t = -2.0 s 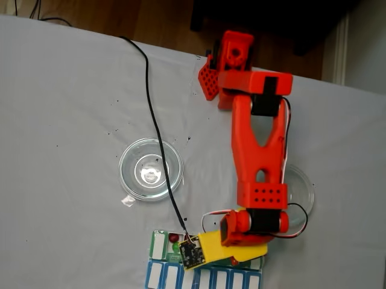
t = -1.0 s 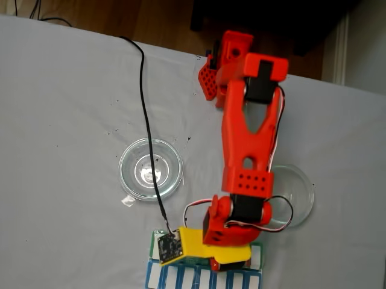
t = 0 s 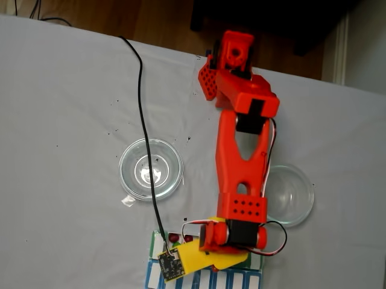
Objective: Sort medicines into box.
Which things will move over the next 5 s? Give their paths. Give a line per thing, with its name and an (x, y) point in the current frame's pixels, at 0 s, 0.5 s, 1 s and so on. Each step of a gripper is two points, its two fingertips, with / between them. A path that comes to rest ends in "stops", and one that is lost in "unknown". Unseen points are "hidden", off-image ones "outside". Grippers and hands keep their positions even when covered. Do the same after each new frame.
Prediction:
robot gripper: (206, 247)/(209, 249) (207, 262)/(211, 263) (196, 272)/(200, 273) (192, 267)/(196, 268) (190, 259)/(194, 260) (190, 248)/(194, 250) (191, 245)/(195, 246) (188, 257)/(192, 259) (180, 268)/(184, 269) (181, 264)/(184, 265) (181, 260)/(185, 261)

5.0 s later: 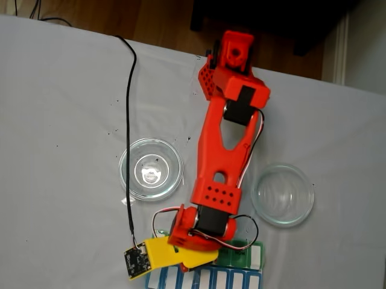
robot gripper: (181, 260)/(185, 261) (180, 258)/(184, 259) (178, 255)/(182, 256) (175, 244)/(178, 245) (176, 242)/(180, 243) (182, 241)/(186, 242) (203, 206)/(206, 208) (223, 172)/(226, 174) (225, 149)/(228, 151) (222, 151)/(225, 152) (217, 149)/(220, 151)

